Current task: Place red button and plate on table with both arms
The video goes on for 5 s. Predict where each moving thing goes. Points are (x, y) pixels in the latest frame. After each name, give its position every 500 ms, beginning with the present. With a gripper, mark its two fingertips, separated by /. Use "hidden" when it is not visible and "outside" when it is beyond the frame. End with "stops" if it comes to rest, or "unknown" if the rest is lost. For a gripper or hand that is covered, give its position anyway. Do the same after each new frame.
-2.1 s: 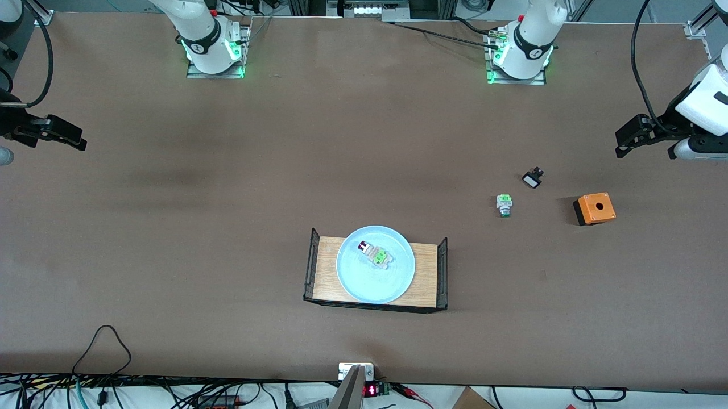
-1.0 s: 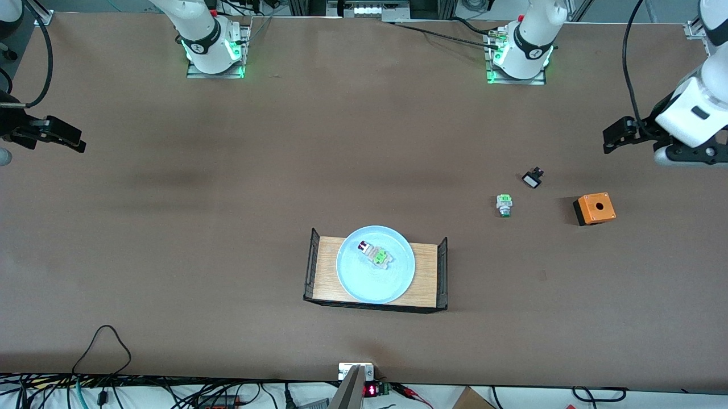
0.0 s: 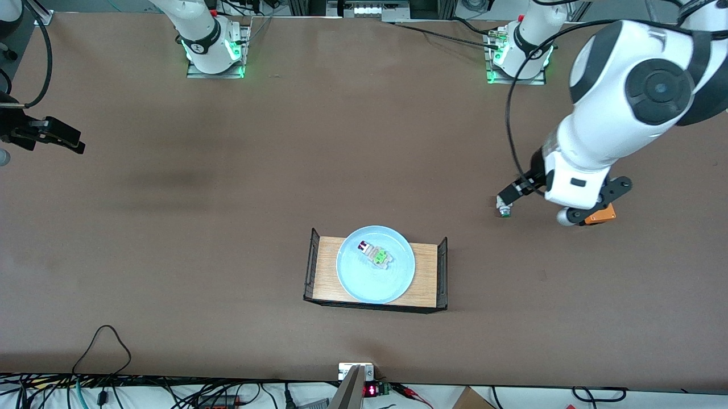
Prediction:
red push button with white and green body: (374, 254) (374, 254) (374, 254) (374, 254) (374, 254) (374, 254) (374, 254) (374, 254) (375, 254) (389, 247) (432, 248)
robot's left gripper: (506, 198)/(541, 177) (459, 221)/(485, 192) (421, 243)/(440, 211) (391, 251)/(410, 221) (375, 255)/(395, 228) (369, 263)/(391, 238) (367, 267)/(388, 242) (368, 266)/(384, 248) (372, 264)/(382, 253) (385, 257)/(395, 245) (423, 255)/(435, 242)

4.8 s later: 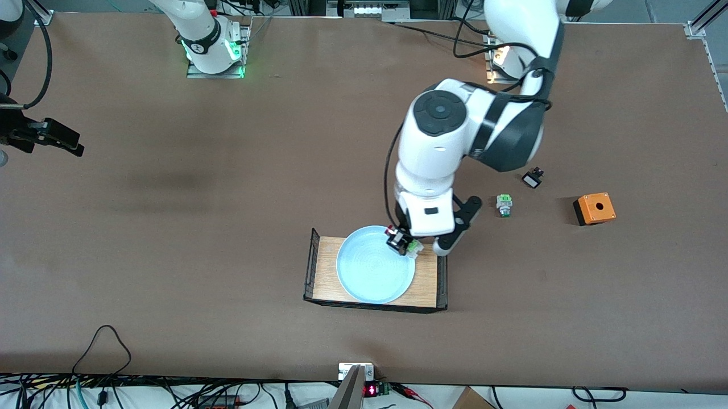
red push button with white and green body: (404, 241) (460, 255) (516, 259) (545, 260) (566, 260) (561, 251) (553, 249) stops
robot's left gripper: (401, 252)/(411, 239) (457, 264)/(469, 251) (515, 271)/(530, 262) (552, 268)/(567, 263) (559, 264)/(574, 263) (556, 255)/(569, 255) (548, 253)/(560, 253) (545, 253)/(562, 253) (550, 253)/(580, 256) (581, 229)/(617, 234) (595, 194)/(635, 198)
robot's right gripper: (35, 149)/(79, 152) (33, 149)/(78, 152) (32, 149)/(77, 152) (33, 149)/(78, 152) (54, 154)/(98, 155) (113, 157)/(154, 151) (180, 165)/(215, 158) (228, 155)/(262, 161) (263, 149)/(289, 170) (311, 172)/(331, 200) (336, 190)/(353, 218)

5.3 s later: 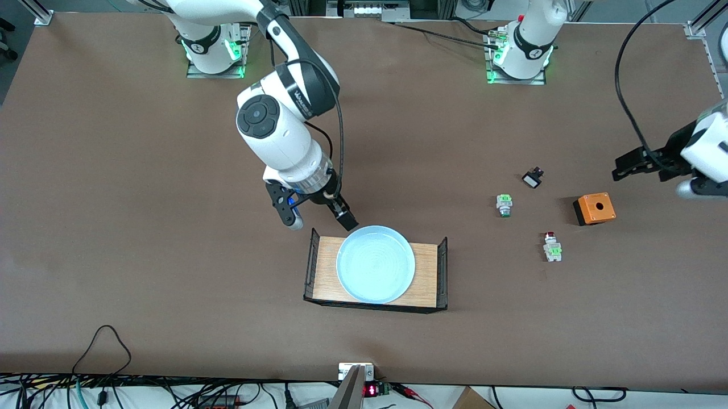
light blue plate: (375, 264) (375, 264) (375, 264) (375, 264) (375, 264) (375, 264) (372, 263) (373, 261) (367, 244) (301, 232) (237, 220)
robot's left gripper: (615, 177)/(658, 178) (627, 160)/(674, 162) (645, 153)/(693, 154) (644, 152)/(692, 154) (646, 140)/(696, 143) (650, 141)/(703, 143) stops
robot's right gripper: (339, 200)/(355, 228) (339, 213)/(355, 240) (340, 221)/(354, 248) (346, 230)/(354, 246) (347, 230)/(355, 245) (348, 231)/(355, 244) (353, 237)/(354, 239) (356, 234)/(357, 235) (347, 210)/(347, 211) (268, 202)/(269, 203) (202, 204)/(203, 204)

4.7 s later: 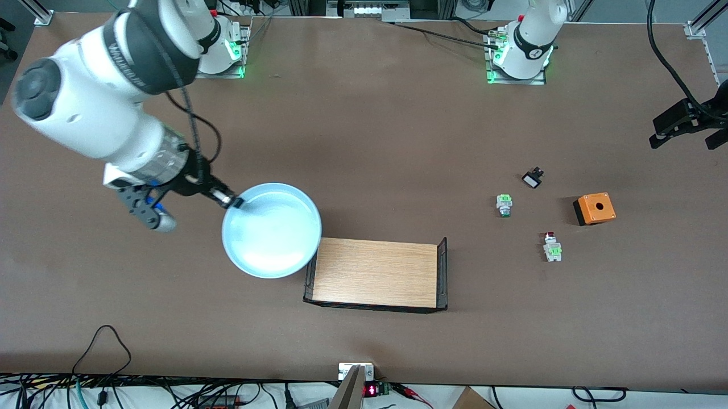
light blue plate: (272, 229) (221, 215) (194, 188) (188, 180) (194, 181) stops
robot's right gripper: (239, 203)/(239, 204) (183, 200)/(183, 200) (149, 185)/(150, 185) (154, 182)/(155, 182) (164, 182)/(165, 182) (168, 181)/(169, 181) (163, 182)/(170, 182) (157, 183)/(183, 184) (157, 180)/(186, 185) (119, 175)/(153, 180) (65, 173)/(106, 181)

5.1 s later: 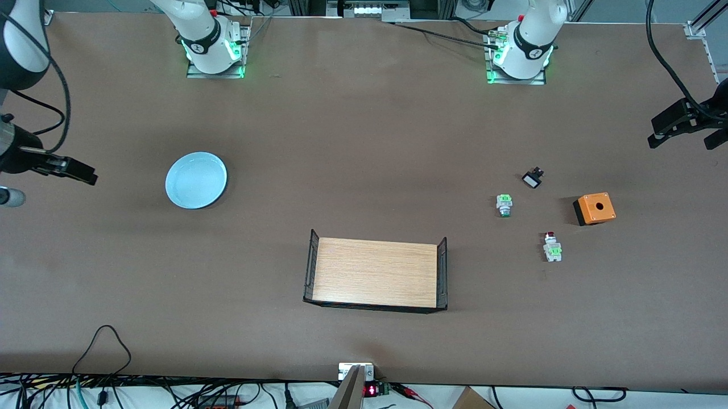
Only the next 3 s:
robot's right gripper: (52, 172)/(94, 181) (39, 171)/(82, 178) (44, 170)/(88, 176) (44, 161)/(88, 166) (46, 153)/(89, 158) (41, 151)/(85, 156) (40, 146)/(84, 150)

